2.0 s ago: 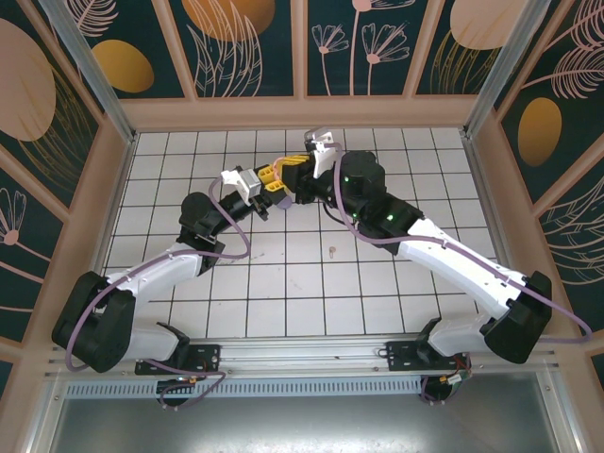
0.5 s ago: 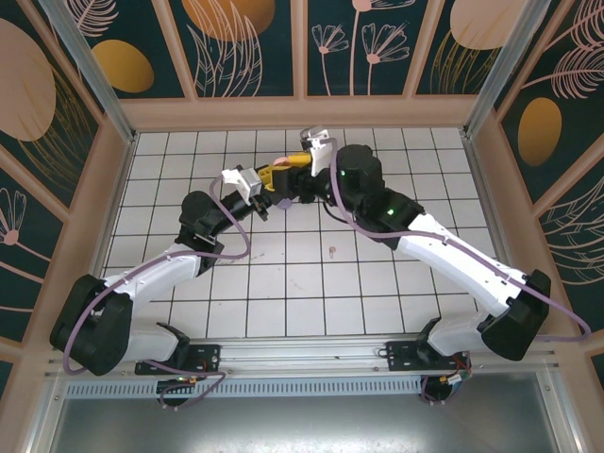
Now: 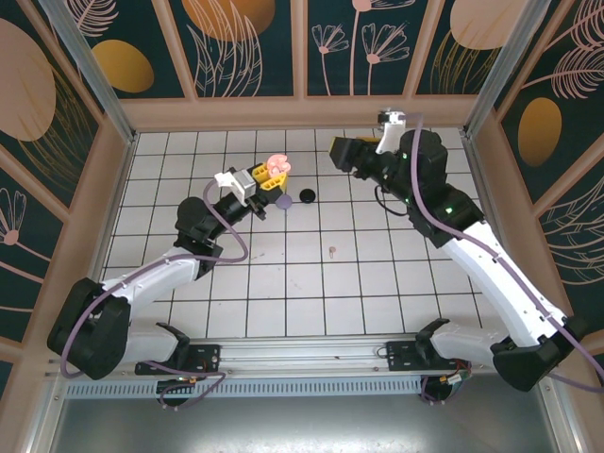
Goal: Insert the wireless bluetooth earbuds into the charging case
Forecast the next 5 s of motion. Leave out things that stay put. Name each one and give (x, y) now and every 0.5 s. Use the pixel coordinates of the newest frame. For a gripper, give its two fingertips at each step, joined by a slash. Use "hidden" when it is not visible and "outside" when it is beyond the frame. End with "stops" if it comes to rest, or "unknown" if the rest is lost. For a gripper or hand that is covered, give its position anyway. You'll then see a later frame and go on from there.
robot's right gripper: (333, 141)/(354, 142) (337, 221)/(354, 225) (329, 242)/(345, 245) (327, 244)/(340, 247) (327, 247)/(338, 248) (328, 246)/(335, 248) (331, 247)/(337, 248) (329, 220)/(334, 222) (324, 155)/(329, 157) (320, 131)/(325, 132) (305, 137)/(311, 138)

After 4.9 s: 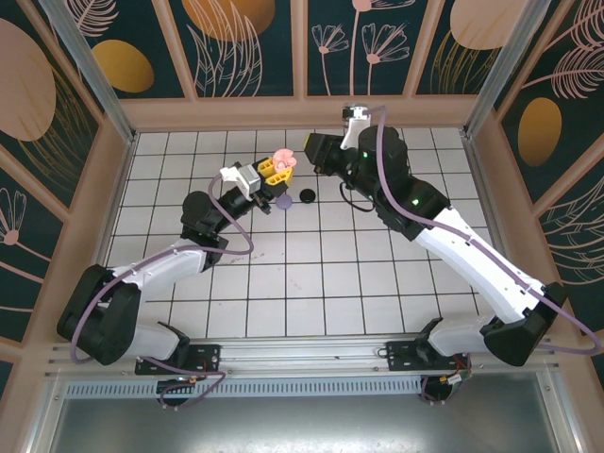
pink charging case: (283, 160) (283, 160) (283, 161) (283, 161) (283, 161) (283, 160) (283, 161) (288, 168) (293, 176) (297, 180) (298, 181)
pink earbud: (287, 161) (286, 161) hidden hidden hidden hidden hidden hidden (297, 176) (301, 182) hidden
robot's left gripper: (286, 162)/(291, 168) (287, 162)/(291, 169) (287, 162)/(291, 169) (286, 162)/(291, 168) (287, 163)/(291, 169) (285, 161)/(289, 167) (285, 161)/(289, 167) (287, 164)/(291, 170) (295, 177)/(299, 184) (300, 184)/(303, 190) (300, 176)/(304, 181)
robot's right gripper: (308, 137)/(314, 137) (294, 141)/(299, 141) (288, 146)/(293, 146) (288, 149)/(293, 149) (288, 151)/(293, 151) (283, 154)/(289, 154) (274, 156)/(296, 155) (311, 128)/(329, 130) (298, 142)/(298, 142) (292, 163)/(293, 163) (351, 167)/(354, 167)

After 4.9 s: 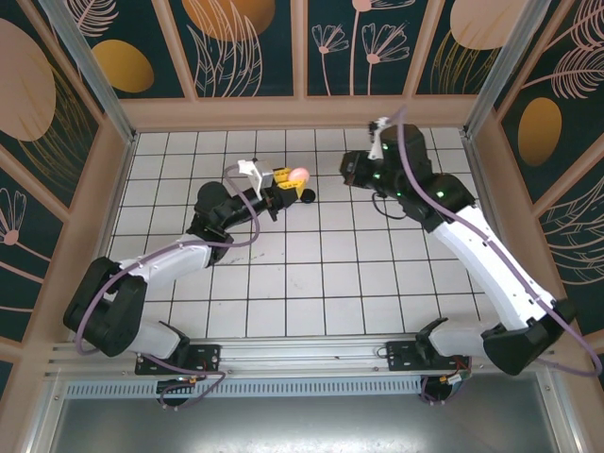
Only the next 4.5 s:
pink charging case: (298, 176) (299, 197) (332, 191) hidden hidden hidden hidden (344, 201) stops
robot's left gripper: (300, 175)/(303, 181) (300, 199)/(303, 200) (332, 193)/(335, 192) (342, 194)/(346, 192) (338, 201)/(347, 199) (327, 194)/(354, 191) (308, 146)/(340, 145) (231, 154)/(269, 158) (163, 203)/(200, 198) (160, 210)/(195, 205)
robot's right gripper: (342, 163)/(344, 163) (355, 201)/(363, 203) (365, 195)/(378, 200) (371, 191)/(385, 197) (371, 190)/(386, 197) (373, 187)/(390, 195) (389, 173)/(420, 190) (422, 185)/(453, 205) (432, 207)/(462, 225) (421, 203)/(452, 215)

